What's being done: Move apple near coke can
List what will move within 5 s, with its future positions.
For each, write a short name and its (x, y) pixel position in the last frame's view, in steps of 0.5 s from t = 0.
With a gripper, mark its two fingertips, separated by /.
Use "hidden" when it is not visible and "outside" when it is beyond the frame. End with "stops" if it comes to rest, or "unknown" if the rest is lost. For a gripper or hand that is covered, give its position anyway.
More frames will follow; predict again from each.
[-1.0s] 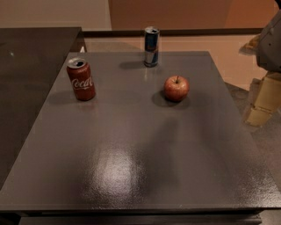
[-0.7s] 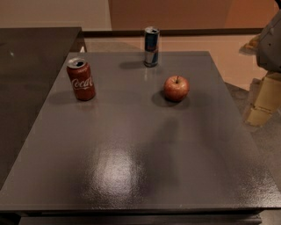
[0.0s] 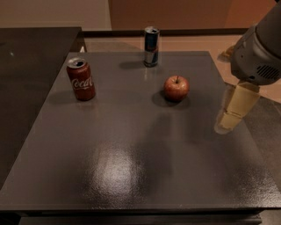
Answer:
red apple: (176, 89) (176, 89) (176, 89) (176, 89) (176, 89) (176, 89) (175, 90) (169, 89) (156, 85) (132, 86) (118, 88)
robot gripper: (221, 130)/(219, 58) (203, 120)/(208, 57) (190, 115)/(200, 59) (180, 112)/(193, 63) (174, 111)/(188, 65) (170, 111)/(182, 71) (169, 106)/(177, 79) (164, 102)/(170, 81) (152, 101)/(158, 76) (129, 102)/(135, 76) (115, 103)/(121, 78)

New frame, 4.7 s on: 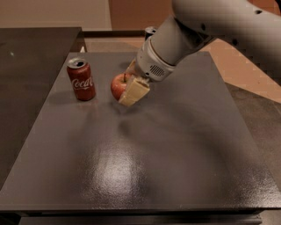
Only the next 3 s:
red apple: (124, 87) (115, 89) (109, 89) (106, 90) (105, 91) (103, 93) (102, 93)
robot gripper: (122, 103)/(127, 77) (112, 104)/(117, 79) (105, 104)/(111, 80) (102, 104)/(108, 82) (100, 105)/(106, 83) (99, 109)/(106, 83) (99, 116)/(108, 77)

